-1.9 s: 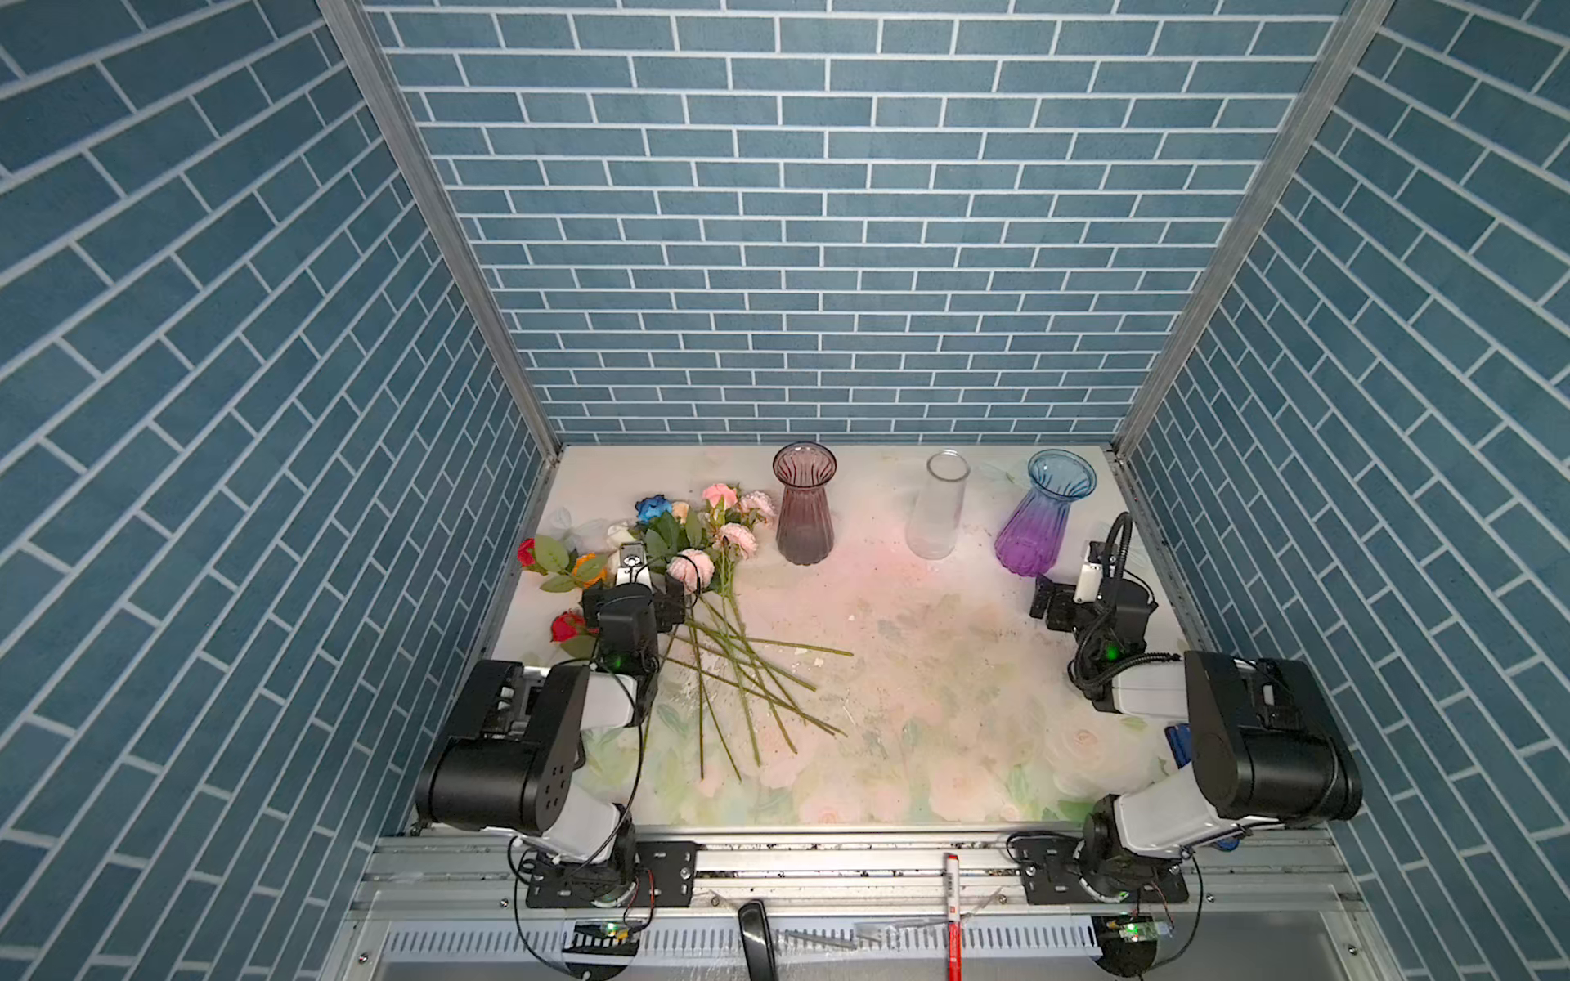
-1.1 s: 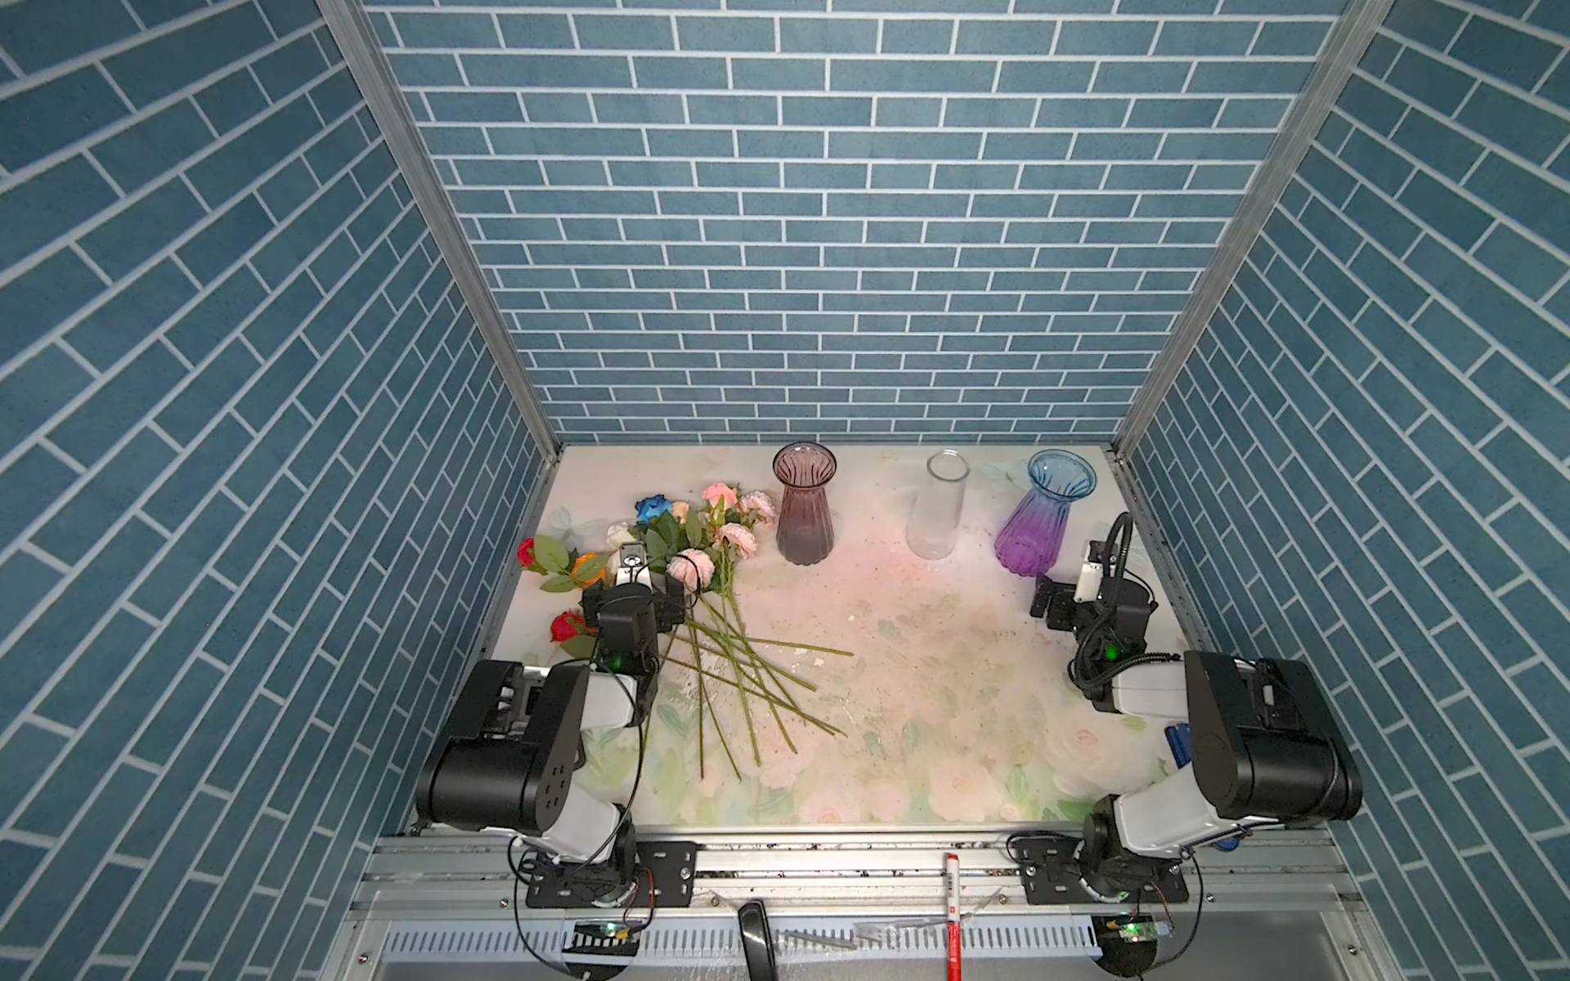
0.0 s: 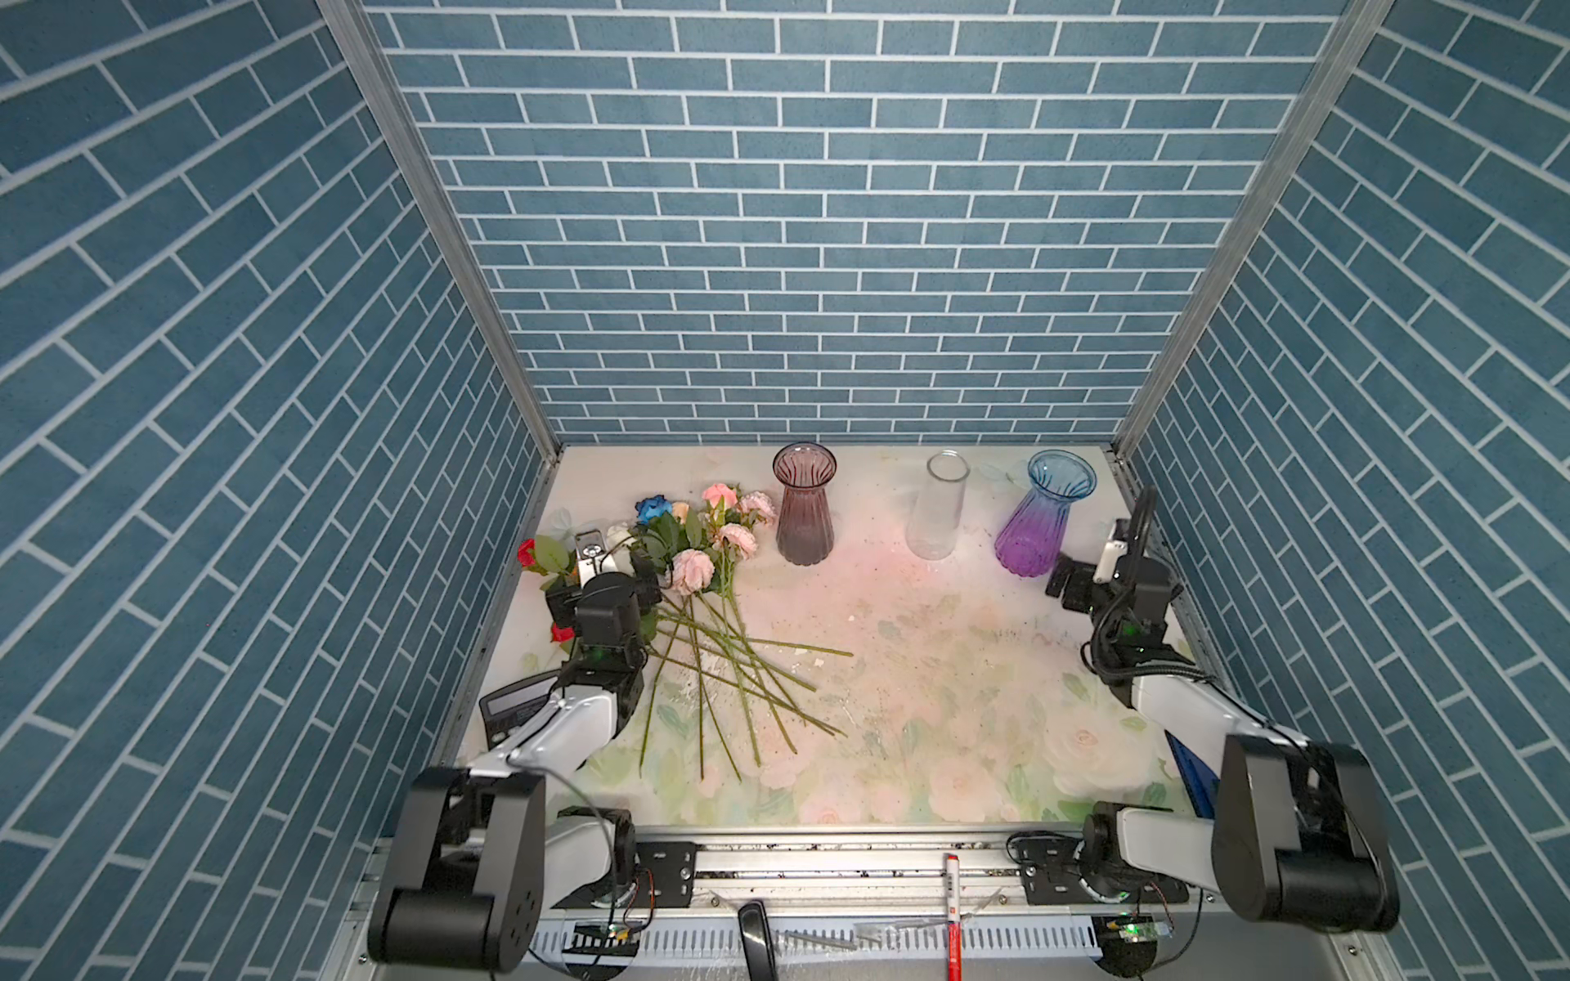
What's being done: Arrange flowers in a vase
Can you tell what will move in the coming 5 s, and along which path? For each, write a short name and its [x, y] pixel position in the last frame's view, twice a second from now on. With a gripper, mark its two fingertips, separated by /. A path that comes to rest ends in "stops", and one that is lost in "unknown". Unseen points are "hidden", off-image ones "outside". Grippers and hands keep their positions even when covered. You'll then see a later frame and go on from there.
robot's left gripper: [567, 574]/[633, 555] [666, 551]/[733, 549] [695, 596]/[756, 595] [705, 613]/[748, 606] [709, 612]/[736, 605] [715, 609]/[734, 603] [726, 606]/[737, 603] [714, 568]/[749, 558] [737, 468]/[780, 461] [755, 475]/[788, 462] [772, 476]/[797, 470]
robot's right gripper: [1061, 552]/[1122, 565] [1012, 582]/[1051, 615] [966, 603]/[1000, 628] [964, 600]/[996, 623] [963, 603]/[994, 625] [962, 604]/[993, 627] [963, 605]/[994, 628] [961, 607]/[992, 631] [965, 598]/[994, 622] stops

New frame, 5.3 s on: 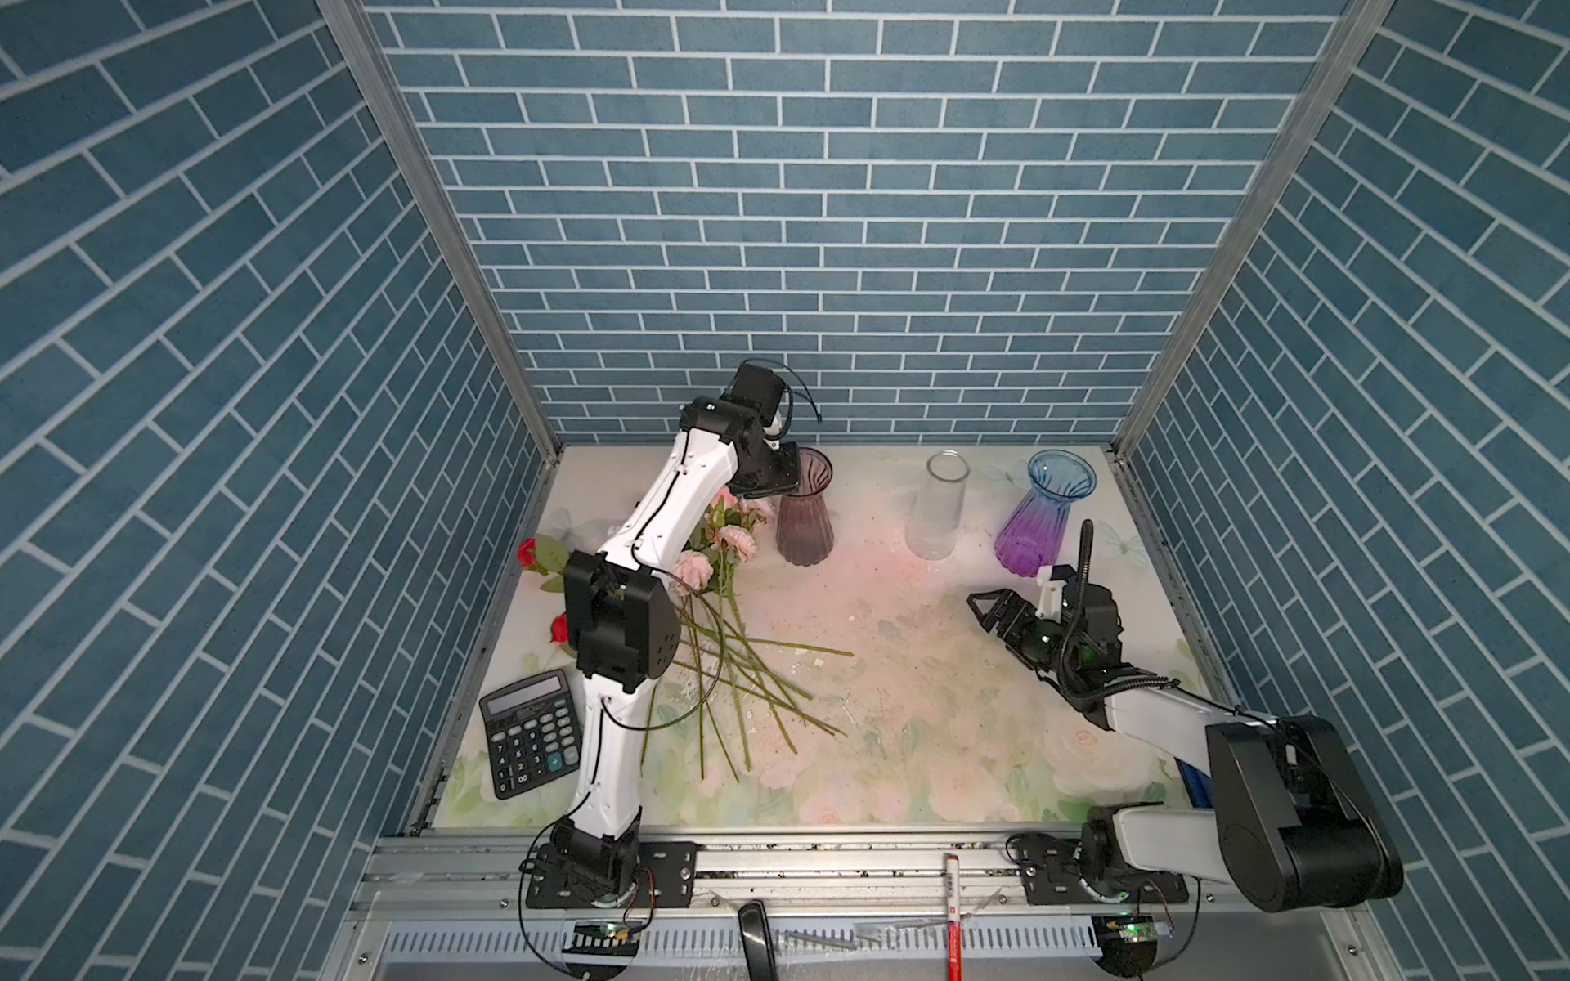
dark pink ribbed glass vase: [805, 505] [792, 525] [804, 570] stops
orange-red rose: [677, 630] [677, 630] [677, 630] [677, 630] [677, 630] [677, 630] [677, 630] [677, 630] [677, 630] [672, 623] [662, 591]
robot's left gripper: [775, 490]/[796, 487] [776, 513]/[782, 513] [778, 571]/[784, 570] [784, 554]/[806, 550] [762, 516]/[803, 512] [711, 602]/[743, 592] [722, 606]/[749, 596] [709, 613]/[725, 604] [698, 629]/[713, 617] [699, 629]/[701, 627] [683, 587]/[685, 585]

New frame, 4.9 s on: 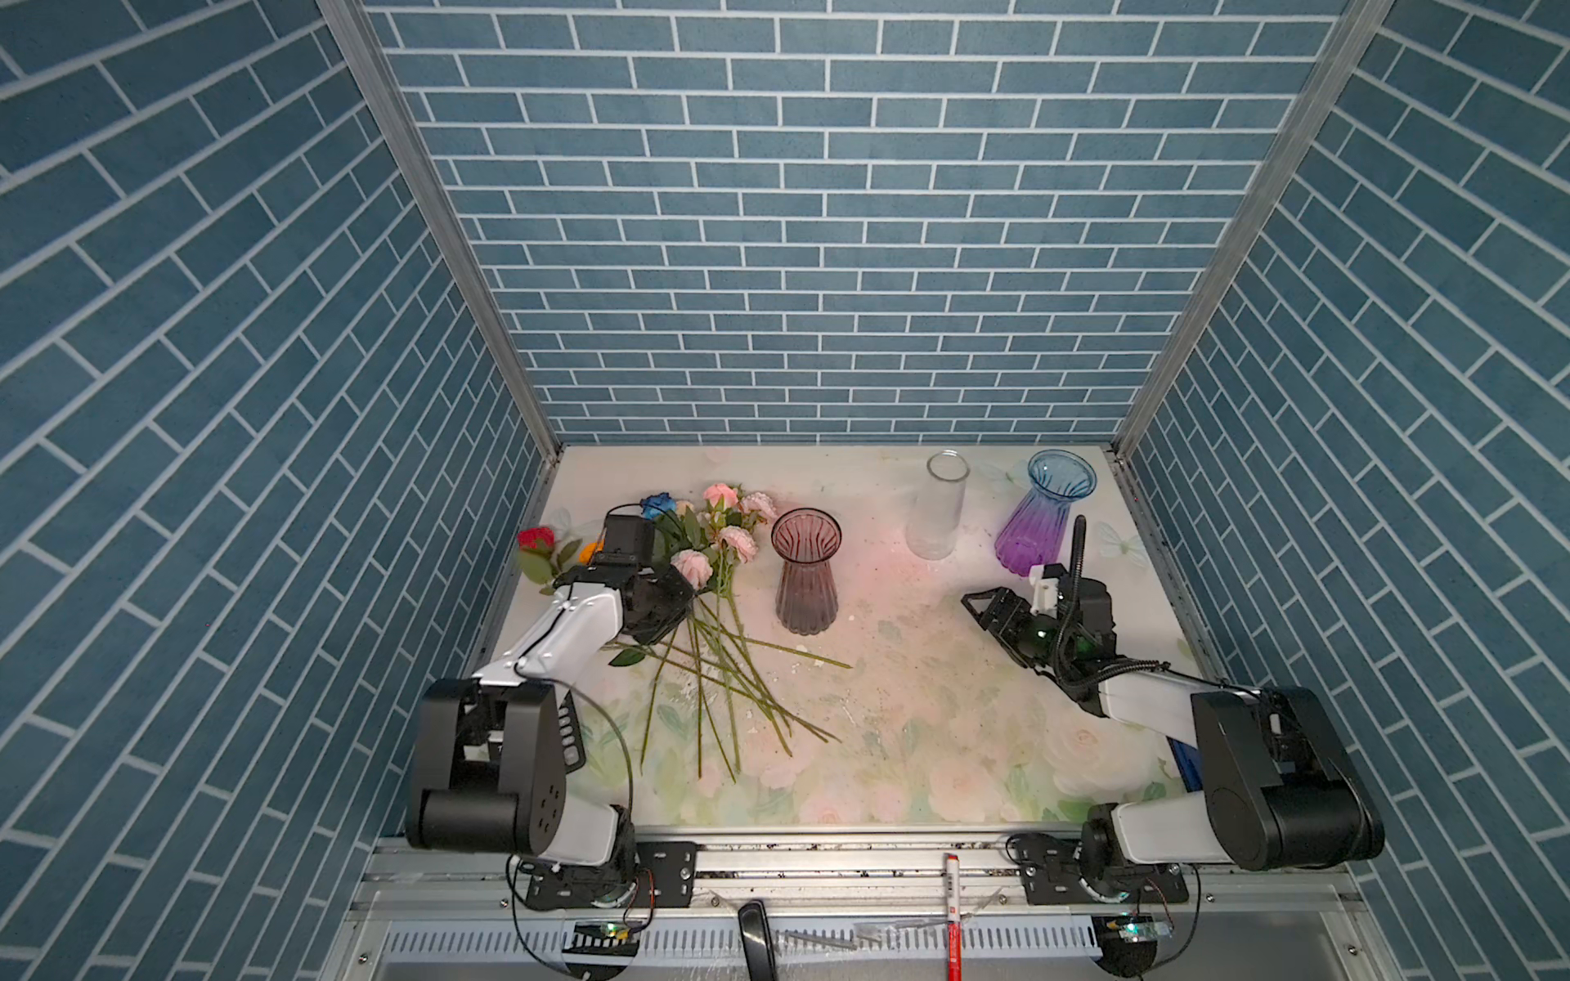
orange-red rose: [662, 608] [662, 524] [700, 386] [768, 359] [797, 408] [797, 446] [797, 468] stops
robot's left gripper: [687, 608]/[689, 607] [686, 535]/[687, 533] [728, 401]/[730, 401] [807, 425]/[809, 425] [769, 459]/[831, 489] [696, 581]/[756, 585] [696, 636]/[730, 620] [661, 644]/[689, 620] [675, 646]/[685, 631] stops

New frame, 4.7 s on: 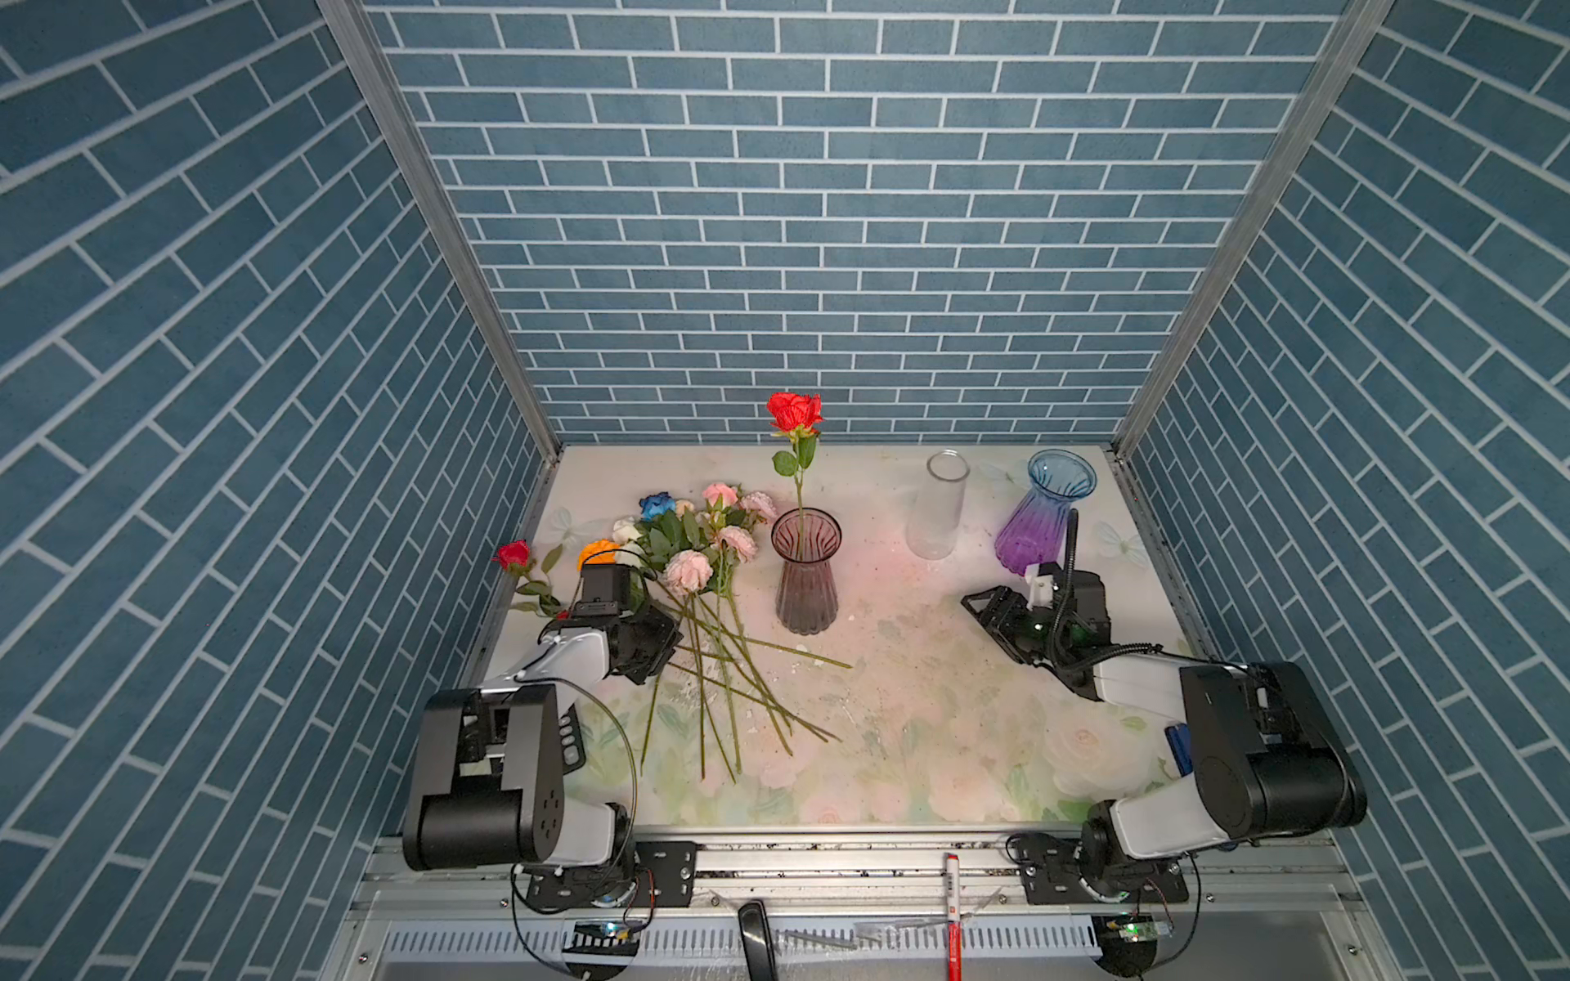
long-stemmed red rose: [584, 616] [613, 576] [572, 544] [644, 404] [717, 264] [783, 254] [845, 314] [902, 463] [909, 523] stops
robot's left gripper: [674, 648]/[682, 635] [687, 642]/[688, 639] [682, 595]/[683, 592] [730, 498]/[732, 497] [797, 472]/[799, 473] [812, 466]/[814, 467] [823, 497]/[825, 498] [815, 509]/[838, 525] [804, 514]/[830, 532] [766, 548]/[797, 565] [716, 614]/[742, 617]

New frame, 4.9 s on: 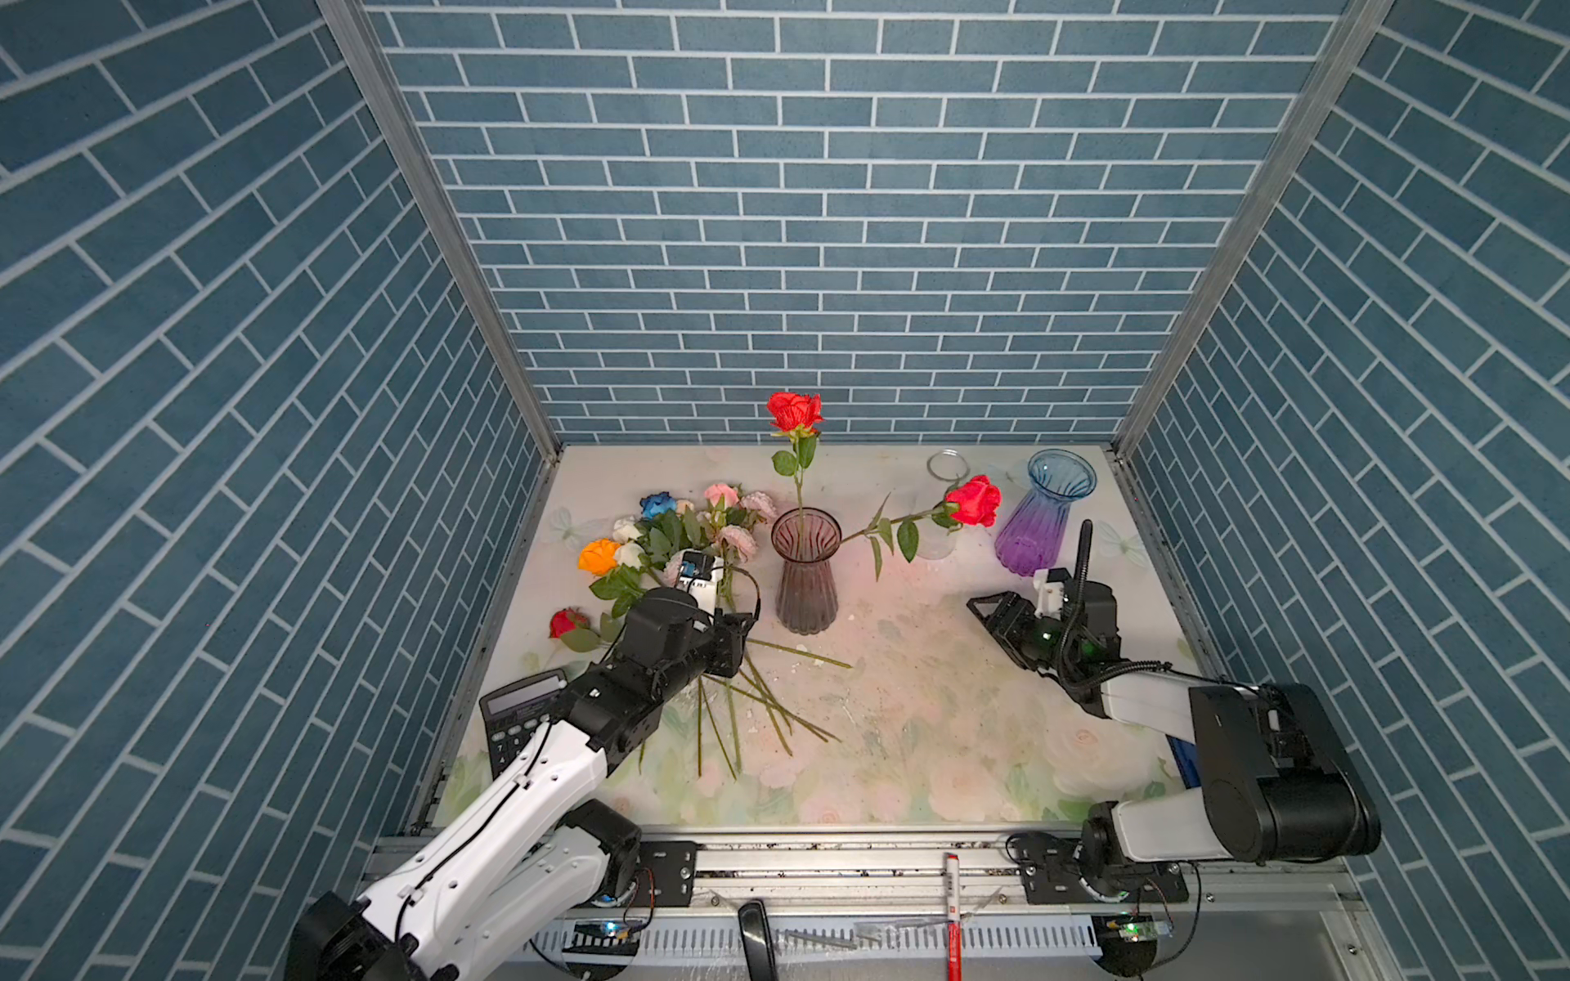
robot's left gripper: [723, 613]/[751, 618] [694, 626]/[718, 622] [678, 632]/[699, 622] [669, 637]/[692, 625] [668, 643]/[691, 629] [675, 654]/[695, 637] [686, 643]/[702, 629] [703, 625]/[717, 611] [665, 590]/[685, 578] [714, 612]/[732, 601] [720, 628]/[736, 616]

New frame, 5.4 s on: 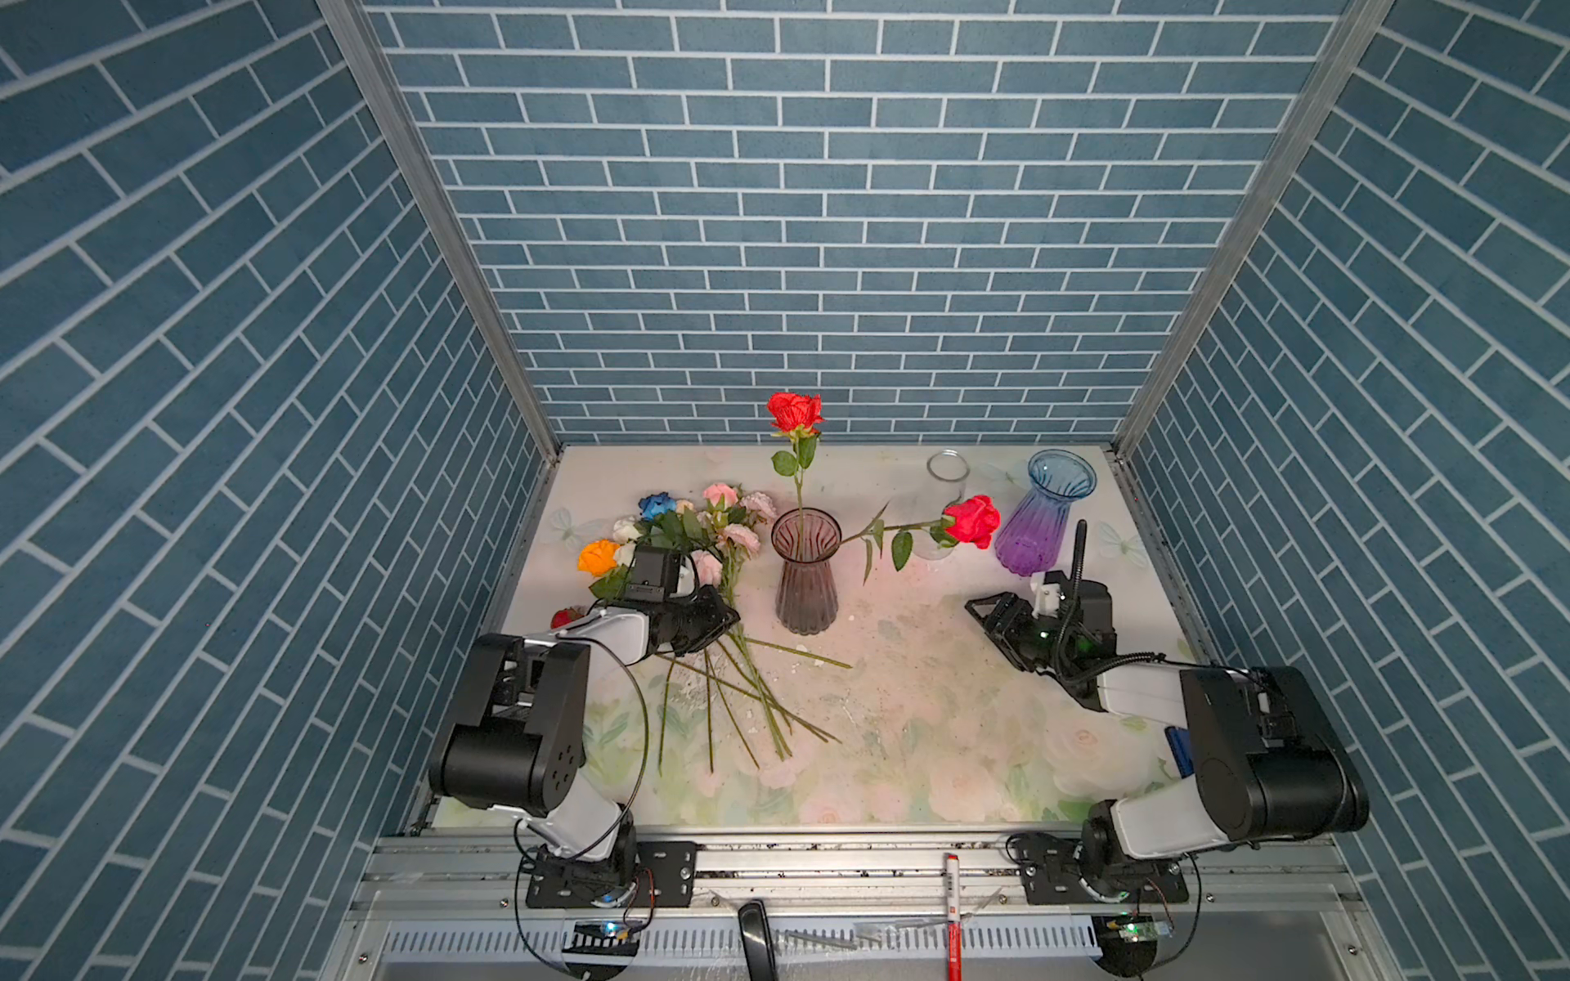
pale pink multi-bloom flower stem: [726, 586] [729, 586] [726, 574] [713, 510] [706, 435] [704, 365] [748, 357] [797, 392] [832, 442] [850, 491] [844, 476]
robot's left gripper: [731, 624]/[740, 617] [739, 624]/[744, 621] [741, 620]/[743, 619] [724, 523]/[726, 522] [735, 479]/[737, 479] [739, 432]/[741, 433] [766, 416]/[769, 418] [803, 443]/[806, 445] [827, 483]/[829, 484] [815, 489]/[835, 505] [805, 494]/[827, 510]

